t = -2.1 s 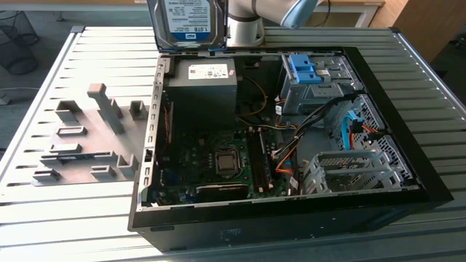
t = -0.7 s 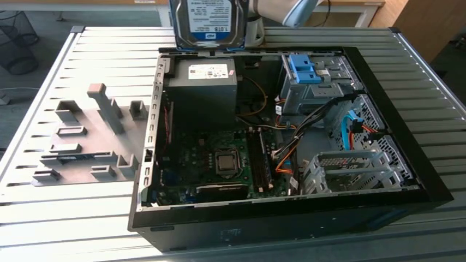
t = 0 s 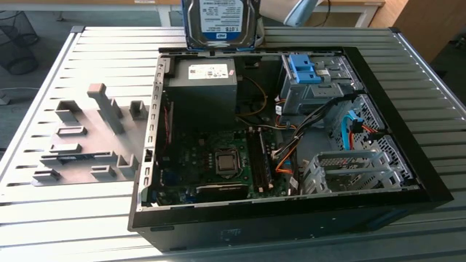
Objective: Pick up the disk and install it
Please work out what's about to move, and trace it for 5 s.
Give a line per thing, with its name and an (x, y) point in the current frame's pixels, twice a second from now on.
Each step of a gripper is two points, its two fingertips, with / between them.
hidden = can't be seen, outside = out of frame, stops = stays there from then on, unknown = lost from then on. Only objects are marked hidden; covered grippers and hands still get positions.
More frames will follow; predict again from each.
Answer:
hard disk in blue caddy: (221, 3) (228, 3) (233, 4) (235, 5) (237, 7) (241, 9) (246, 11) (255, 11) (261, 11) stops

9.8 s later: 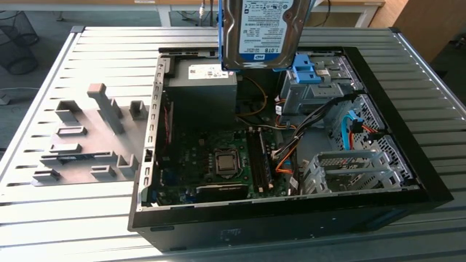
hard disk in blue caddy: (265, 19) (265, 20) (266, 23) (268, 26) (274, 33) (280, 40) (293, 43) (299, 50) (303, 61) (310, 69) (319, 76)
gripper: outside outside outside outside/(242, 3) (242, 1)/(244, 14) (249, 7)/(252, 21) (266, 10)/(270, 24) (269, 17)/(274, 31) (272, 29)/(277, 45) (278, 39)/(283, 55) (293, 42)/(300, 59)

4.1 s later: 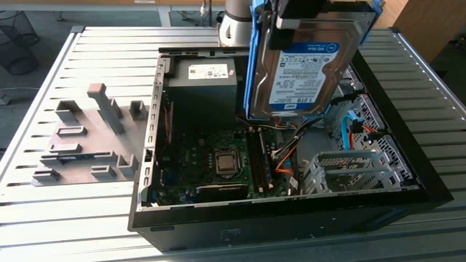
hard disk in blue caddy: (304, 63) (312, 70) (320, 78) (328, 85) (337, 92) (344, 95) (352, 97) (359, 98) (365, 103) (372, 108) (378, 112)
gripper: (273, 31)/(277, 47) (281, 39)/(286, 56) (295, 43)/(301, 59) (298, 54)/(304, 71) (306, 65)/(313, 83) (321, 71)/(329, 89) (330, 73)/(339, 91) (331, 73)/(339, 91) (333, 76)/(342, 94) (344, 83)/(354, 101) (359, 88)/(369, 106)

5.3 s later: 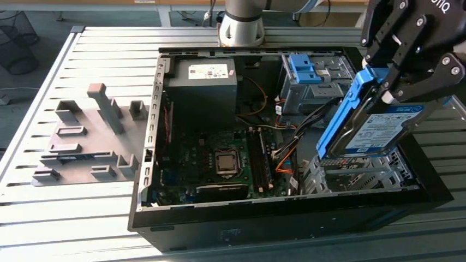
hard disk in blue caddy: (382, 115) (383, 117) (383, 120) (384, 122) (383, 124) (381, 126) (380, 128) (379, 130) (378, 131) (377, 132) (374, 135)
gripper: (361, 91)/(371, 109) (362, 94)/(372, 112) (364, 97)/(374, 114) (364, 99)/(374, 117) (364, 101)/(373, 118) (363, 104)/(373, 121) (362, 106)/(372, 123) (361, 107)/(370, 125) (360, 109)/(369, 126) (358, 111)/(367, 128) (357, 112)/(366, 129)

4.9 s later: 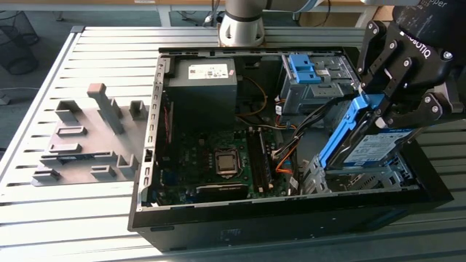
hard disk in blue caddy: (376, 133) (368, 141) (361, 148) (353, 156) (346, 164) (343, 167) stops
gripper: (357, 112)/(366, 129) (357, 112)/(365, 129) (356, 112)/(365, 132) (352, 115)/(363, 137) (350, 120)/(360, 142) (349, 128)/(356, 144) (354, 137)/(355, 141) (355, 142)/(355, 143) (352, 146)/(352, 146) stops

